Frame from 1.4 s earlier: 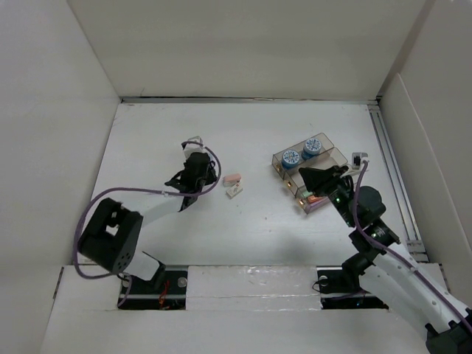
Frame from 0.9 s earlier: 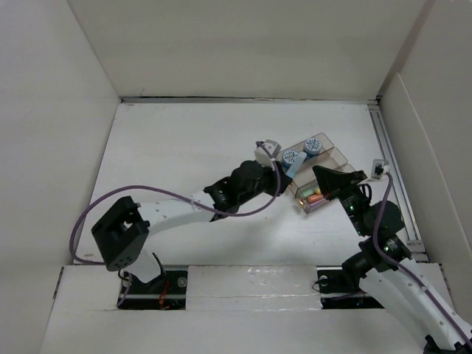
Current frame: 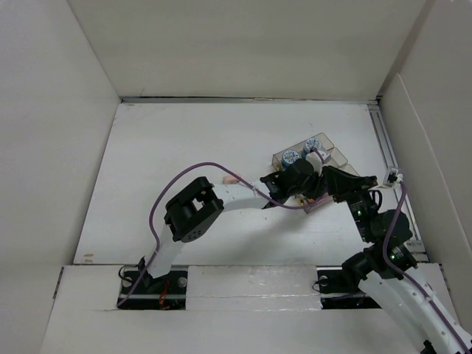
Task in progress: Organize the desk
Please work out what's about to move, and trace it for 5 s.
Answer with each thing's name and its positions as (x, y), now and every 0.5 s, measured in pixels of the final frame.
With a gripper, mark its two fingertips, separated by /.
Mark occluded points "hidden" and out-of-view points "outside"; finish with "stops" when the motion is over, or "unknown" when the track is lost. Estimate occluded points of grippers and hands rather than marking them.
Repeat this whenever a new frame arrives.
white eraser: hidden hidden hidden hidden hidden hidden hidden (310, 161) hidden (298, 179) (298, 179)
robot's left gripper: (322, 187)/(326, 190) (309, 182)/(321, 189) (249, 178)/(262, 181) (225, 195)/(241, 197) (227, 189)/(242, 191) (234, 190)/(241, 191) (257, 175)/(263, 177) (302, 163)/(308, 166) (302, 165)/(310, 169) (286, 165)/(301, 171) (228, 170)/(251, 174)
robot's right gripper: (324, 165)/(328, 165) (322, 165)/(325, 165) (316, 166)/(319, 166) (309, 165)/(314, 165) (309, 165)/(313, 165) (309, 165)/(314, 165) (312, 165)/(316, 165) (316, 165)/(321, 164) (316, 165)/(321, 165) (314, 165)/(319, 165) (310, 165)/(314, 166)

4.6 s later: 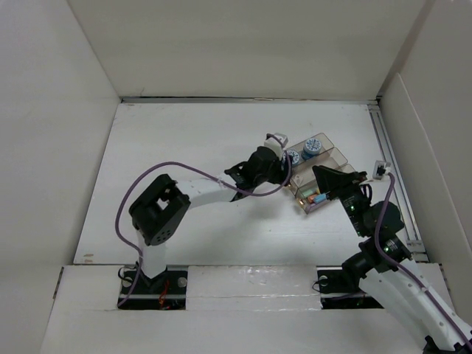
pink eraser: hidden hidden hidden hidden hidden hidden (277, 159) (301, 159) hidden (299, 178) (299, 178)
robot's left gripper: (275, 167)/(291, 173) (224, 173)/(247, 177) (222, 180)/(244, 187) (223, 175)/(244, 181) (230, 178)/(237, 180) (236, 177)/(242, 179) (270, 164)/(276, 166) (294, 165)/(299, 168) (294, 169)/(301, 172) (286, 153)/(307, 163) (237, 155)/(262, 163)

